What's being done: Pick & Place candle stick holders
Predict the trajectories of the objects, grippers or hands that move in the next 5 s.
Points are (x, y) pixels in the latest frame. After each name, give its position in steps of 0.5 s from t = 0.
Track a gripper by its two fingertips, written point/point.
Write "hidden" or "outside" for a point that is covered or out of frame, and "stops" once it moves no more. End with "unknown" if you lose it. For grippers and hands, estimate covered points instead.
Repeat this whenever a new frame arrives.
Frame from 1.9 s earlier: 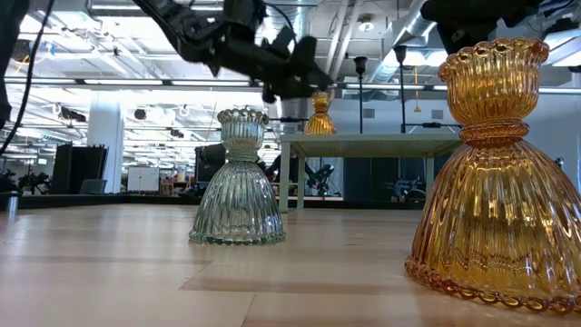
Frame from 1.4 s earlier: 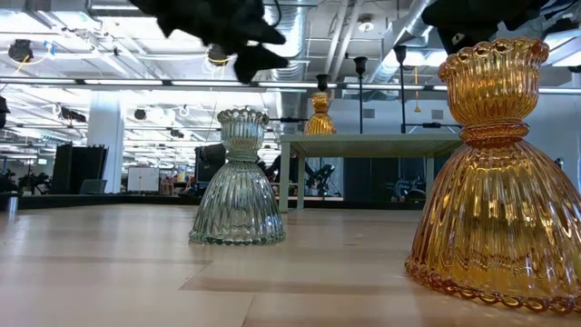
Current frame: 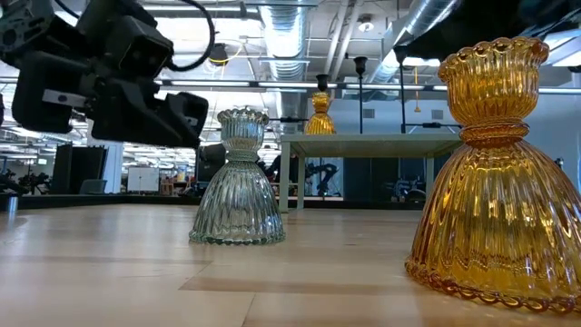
clear ribbed glass candlestick holder: (239, 180) (239, 180) (239, 180) (244, 180) (249, 180) (251, 180) (253, 180) (255, 180) (262, 150) (308, 73) (325, 59)
robot's left gripper: (192, 139)/(175, 138) (208, 134)/(191, 132) (219, 129)/(200, 127) (227, 149)/(176, 141) (275, 155)/(216, 135) (278, 149)/(221, 128) (279, 151)/(229, 130) (277, 152)/(249, 139) (280, 139)/(263, 124) (309, 48)/(306, 31) (355, 32)/(358, 20)
robot's right gripper: (403, 52)/(403, 52) (392, 55)/(392, 55) (391, 53)/(391, 53) (391, 53)/(391, 53) (392, 53)/(392, 53) (392, 53)/(392, 53) (392, 53)/(392, 53) (392, 53)/(392, 53) (392, 53)/(392, 53) (399, 48)/(399, 48) (422, 46)/(422, 46)

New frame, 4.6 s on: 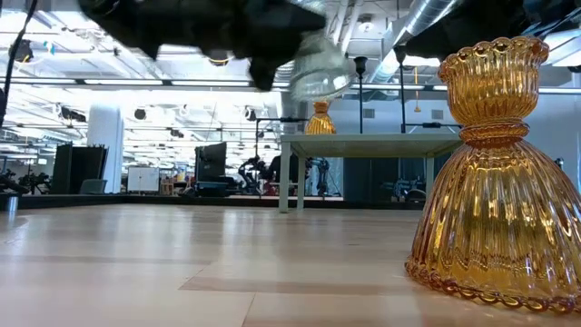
clear ribbed glass candlestick holder: (320, 55) (327, 60) (334, 64) (341, 68) (324, 74) (312, 89) (309, 94) (312, 94) (327, 106) (350, 113) (359, 85)
robot's left gripper: (323, 36)/(321, 19) (360, 25)/(364, 14) (363, 14)/(365, 2) (352, 51)/(351, 40) (339, 59)/(336, 45) (330, 74)/(327, 59) (329, 76)/(326, 60) (332, 74)/(329, 54) (332, 79)/(328, 51) (295, 20)/outside (261, 75)/(250, 52)
robot's right gripper: (405, 50)/(405, 50) (419, 48)/(419, 48) (414, 61)/(414, 61) (408, 32)/(408, 32) (388, 16)/(387, 17) (344, 36)/(336, 37) (331, 52)/(330, 52) (334, 47)/(334, 47) (342, 56)/(342, 56) (371, 64)/(371, 64) (365, 44)/(365, 44)

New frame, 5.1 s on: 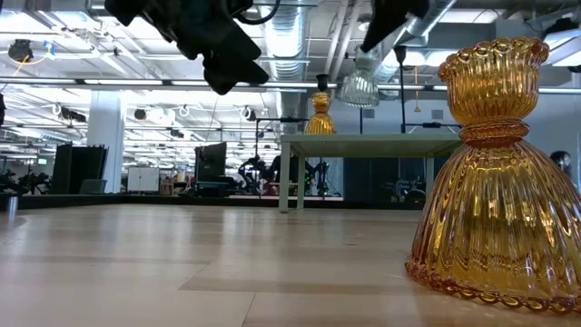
clear ribbed glass candlestick holder: (361, 80) (365, 99) (369, 115) stops
robot's left gripper: (262, 73)/(251, 51) (262, 71)/(252, 50) (262, 70)/(253, 49) (263, 69)/(253, 49) (263, 69)/(253, 49) (263, 69)/(253, 49) (263, 69)/(253, 49) (263, 69)/(253, 49) (254, 85)/(244, 66) (257, 85)/(246, 66) (259, 82)/(248, 64)
robot's right gripper: (364, 50)/(364, 50) (368, 73)/(368, 73) (367, 89)/(367, 89) (363, 101)/(363, 101) (362, 101)/(362, 98) (359, 79)/(359, 75) (356, 67)/(356, 67) (360, 81)/(360, 81) (361, 105)/(361, 105) (360, 101)/(360, 101) (361, 106)/(361, 106)

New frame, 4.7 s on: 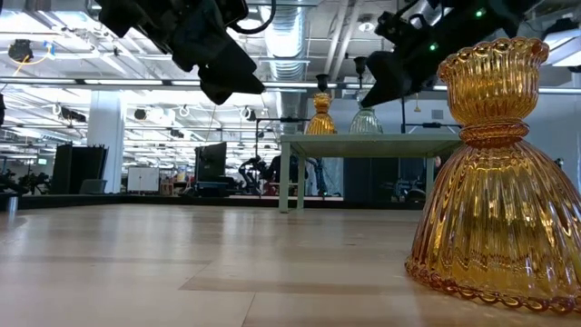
robot's left gripper: (258, 84)/(247, 65) (259, 82)/(248, 64) (259, 82)/(248, 64) (259, 82)/(248, 64) (261, 78)/(250, 61) (229, 66)/(200, 46) (217, 82)/(180, 62) (209, 58)/(166, 33) (201, 46)/(154, 20) stops
robot's right gripper: (362, 105)/(362, 105) (361, 107)/(361, 107) (363, 110)/(363, 110) (374, 78)/(374, 78) (451, 61)/(451, 61) (504, 76)/(504, 76) outside outside (552, 87)/(552, 87) (511, 124)/(494, 130) (535, 147)/(460, 158)

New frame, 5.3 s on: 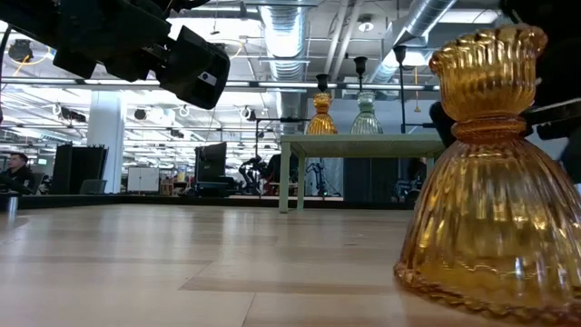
amber ribbed glass candlestick holder: (495, 182) (495, 182) (464, 156) (434, 130) (416, 109) (415, 94) (416, 89) (418, 108) (413, 113) stops
robot's right gripper: (547, 171)/(447, 180) (536, 67)/(421, 118) (491, 84)/(431, 112) (413, 104)/(382, 124) (393, 46)/(383, 61) (401, 41)/(403, 49) (405, 73)/(412, 76) (404, 99)/(413, 99) (402, 104)/(413, 104) stops

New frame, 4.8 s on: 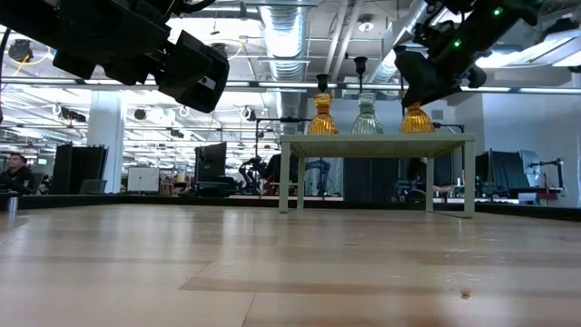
robot's right gripper: (403, 105)/(414, 105) (403, 105)/(418, 104) (405, 104)/(421, 102) (403, 103)/(419, 100) (396, 89)/(411, 88) (392, 80)/(406, 82) (393, 77)/(395, 78) (390, 110)/(390, 110) (384, 119)/(384, 119) (388, 116)/(388, 116) (399, 120)/(399, 120)

